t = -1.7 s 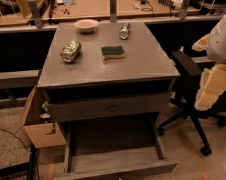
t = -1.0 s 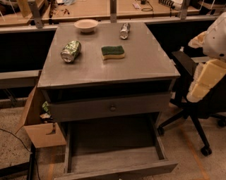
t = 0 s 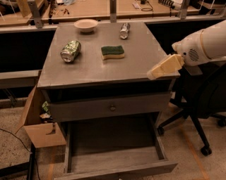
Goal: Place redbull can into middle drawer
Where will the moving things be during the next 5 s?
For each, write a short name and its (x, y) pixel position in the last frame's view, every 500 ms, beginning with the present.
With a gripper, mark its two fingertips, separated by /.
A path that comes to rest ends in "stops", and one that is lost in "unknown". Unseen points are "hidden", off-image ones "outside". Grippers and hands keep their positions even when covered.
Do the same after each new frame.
robot gripper with yellow fingers: (149, 76)/(173, 46) (142, 67)/(172, 42) (139, 64)/(171, 41) (134, 60)/(165, 43) (131, 53)/(161, 40) (128, 44)/(158, 34) (126, 36)/(155, 28) (123, 33)/(149, 26) (121, 31)/(146, 24) (116, 32)/(140, 24) (111, 32)/(134, 25)

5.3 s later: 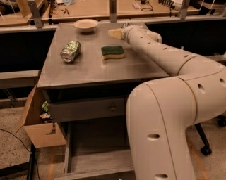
silver and blue Red Bull can: (125, 31) (125, 31) (124, 30) (123, 30) (119, 28) hidden (127, 26) (129, 28) (132, 29) (136, 32) (140, 40)
robot gripper with yellow fingers: (109, 33)/(131, 26) (105, 32)/(127, 26) (107, 31)/(124, 25) (110, 31)/(122, 25) (108, 31)/(119, 25) (112, 26)/(122, 23) (121, 23)/(129, 21) (124, 24)/(132, 23) (128, 23)/(135, 22) (134, 25)/(140, 24) (140, 33)/(145, 32)

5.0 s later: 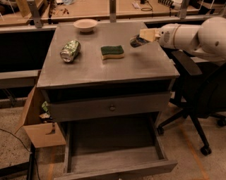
silver and blue Red Bull can: (140, 40) (143, 50) (142, 54) (139, 62) (138, 77) (140, 100) (138, 118) (133, 126) (130, 129) (125, 133) (118, 140)
robot gripper with yellow fingers: (140, 33)/(145, 32) (144, 44)/(149, 42) (143, 47)/(148, 45) (142, 55)/(146, 53) (143, 70)/(147, 68) (144, 93)/(148, 91) (139, 110)/(143, 108) (132, 118)/(136, 116) (129, 121)/(133, 119) (124, 126)/(128, 124) (117, 133)/(121, 131)

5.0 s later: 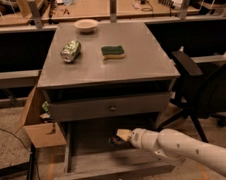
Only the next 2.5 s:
silver and blue Red Bull can: (118, 140) (115, 143) (112, 146) (106, 144) (100, 142) (96, 140)
robot gripper with yellow fingers: (117, 133)/(121, 131) (112, 136)/(118, 134) (105, 137)/(117, 134) (117, 135)/(128, 133) (128, 133)/(139, 131) (136, 131)/(147, 130)

